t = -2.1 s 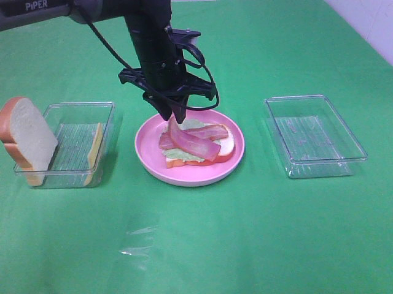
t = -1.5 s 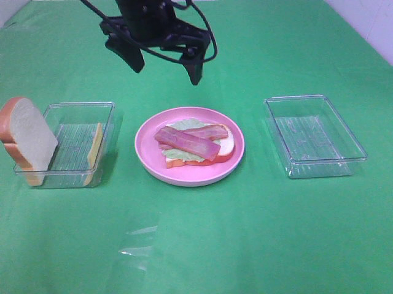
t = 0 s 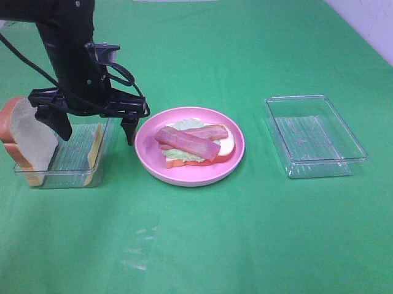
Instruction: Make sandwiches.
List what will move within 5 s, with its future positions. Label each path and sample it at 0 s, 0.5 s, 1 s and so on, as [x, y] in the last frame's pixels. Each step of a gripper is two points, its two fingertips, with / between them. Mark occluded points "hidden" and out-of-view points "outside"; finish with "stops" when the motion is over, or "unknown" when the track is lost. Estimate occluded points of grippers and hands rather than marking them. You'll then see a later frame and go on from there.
yellow cheese slice: [93, 154] [93, 154] [93, 154] [93, 154] [91, 154] [91, 145] [134, 81] [211, 85] [217, 101] [213, 115] [210, 129]
black robot gripper: [66, 140]/[131, 145] [70, 144]/[125, 149] [74, 148]/[119, 152] [80, 151]/[110, 154] [90, 153]/[96, 154] [88, 142]/[93, 144] [128, 81]/[134, 83] [208, 84]/[213, 83] [214, 100]/[219, 99] [211, 114]/[216, 113] [205, 127]/[211, 126]

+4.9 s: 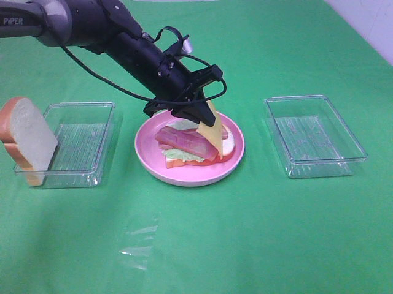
yellow cheese slice: [211, 127] [203, 139] [200, 143] stops
white bread slice: [28, 140] [28, 140] [28, 140] [28, 140] [28, 140] [28, 140] [28, 140] [28, 140] [28, 140] [29, 140] [28, 130]
black robot gripper: [208, 126]/[213, 125] [189, 135]/[197, 134] [141, 107]/[192, 106] [109, 66]/[164, 72] [36, 5]/[101, 12] [6, 36]/[29, 44] [0, 72]/[28, 77] [0, 115]/[47, 119] [5, 133]/[46, 135] [14, 139]/[35, 138] [11, 128]/[31, 128]

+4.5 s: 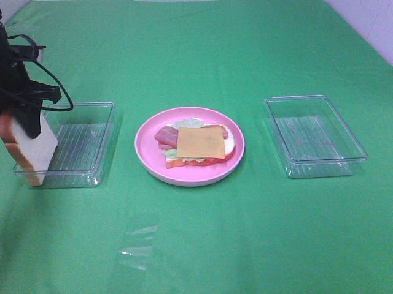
white bread slice: [29, 140] [28, 129] [26, 117] [27, 104] [60, 64] [148, 63] [200, 105] [201, 112] [200, 120] [199, 125] [192, 130]
black robot gripper: [14, 139]/[34, 138] [11, 128]/[31, 127] [8, 116]/[28, 115] [7, 103]/[27, 102] [43, 69]/[60, 62] [133, 69]/[146, 59] [186, 113]/[198, 100] [187, 120]/[199, 108] [185, 127]/[197, 115] [185, 131]/[197, 120] [160, 140]/[209, 107]

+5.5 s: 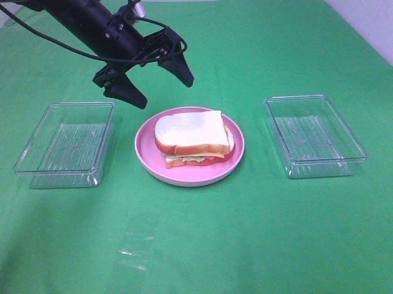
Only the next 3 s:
black robot gripper: [144, 108]/[190, 86] [83, 80]/[137, 82] outside outside outside outside outside

